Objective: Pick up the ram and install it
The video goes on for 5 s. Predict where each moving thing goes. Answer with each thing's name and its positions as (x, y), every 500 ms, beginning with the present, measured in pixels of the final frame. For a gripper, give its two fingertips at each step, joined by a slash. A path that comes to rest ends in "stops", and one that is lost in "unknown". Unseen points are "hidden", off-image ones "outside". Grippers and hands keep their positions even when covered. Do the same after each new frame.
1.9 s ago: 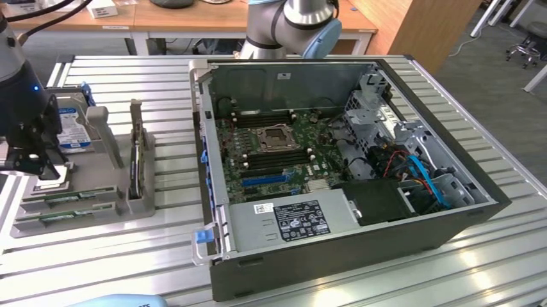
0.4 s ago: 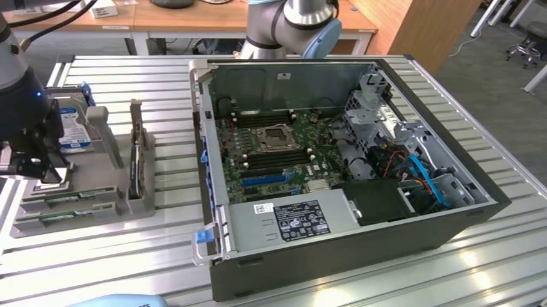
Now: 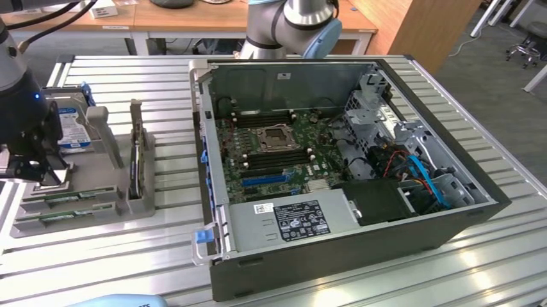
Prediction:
gripper: (59, 169)/(53, 183) (57, 173)/(51, 187) (56, 174)/(50, 188) (57, 175)/(51, 189) (58, 177)/(52, 191) (59, 178)/(53, 192) (59, 179)/(53, 193) (58, 181)/(53, 195) (58, 183)/(52, 197) (59, 185)/(53, 199) (61, 187)/(55, 201)

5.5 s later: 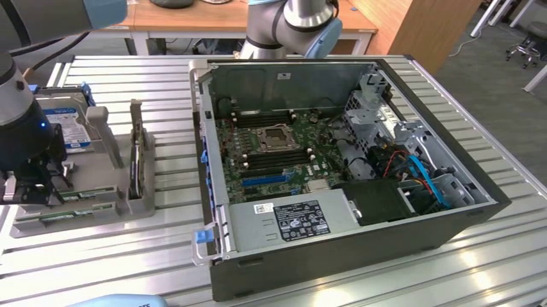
gripper: (62, 189)/(57, 203) (63, 190)/(57, 204) (63, 191)/(58, 205) (62, 191)/(58, 205) (62, 192)/(58, 207) (63, 194)/(59, 208) (65, 196)/(60, 210) (67, 198)/(62, 212) (68, 200)/(63, 214) stops

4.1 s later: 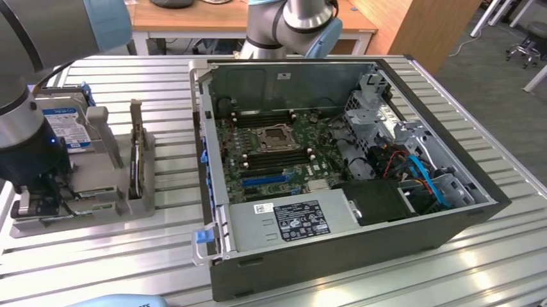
gripper: (68, 200)/(63, 214) (68, 201)/(64, 215) (69, 202)/(65, 216) (69, 203)/(66, 217) (71, 203)/(67, 217) (75, 202)/(72, 216) (80, 202)/(77, 215) stops

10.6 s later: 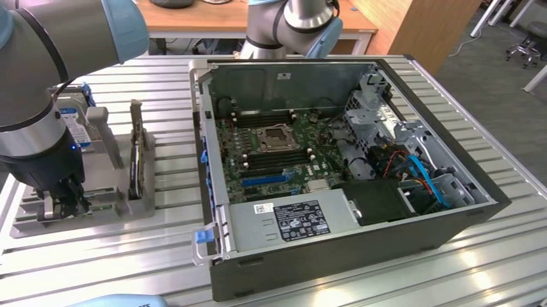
green RAM stick: (66, 214) (66, 214) (66, 214) (66, 214) (65, 213) (64, 212) (63, 212) (62, 210) (60, 208) (58, 206) (56, 203)
gripper: (81, 210)/(81, 211) (81, 210)/(81, 211) (81, 210)/(81, 211) (81, 210)/(81, 211) (81, 210)/(81, 211) (80, 209)/(80, 210) (79, 207)/(79, 208) (78, 205)/(78, 206) (77, 203)/(77, 204) (75, 200)/(75, 201) (73, 197)/(73, 198)

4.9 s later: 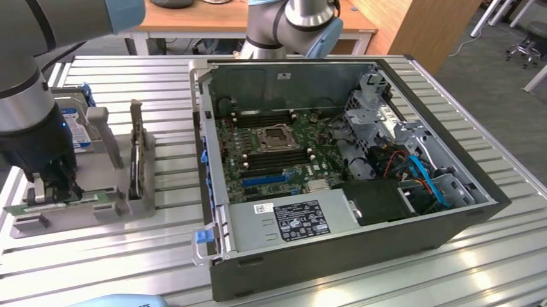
green RAM stick: (56, 204) (54, 200) (51, 195) (48, 190) (45, 184) (41, 178) (37, 172) (34, 166) (31, 161) (28, 155) (25, 149)
gripper: (74, 197)/(73, 198) (71, 193)/(71, 194) (69, 188)/(69, 189) (66, 183)/(65, 184) (62, 177)/(62, 178) (59, 171)/(59, 172) (55, 165)/(55, 166) (52, 160)/(52, 161) (48, 154)/(48, 155) (45, 149)/(45, 150) (40, 141)/(40, 142)

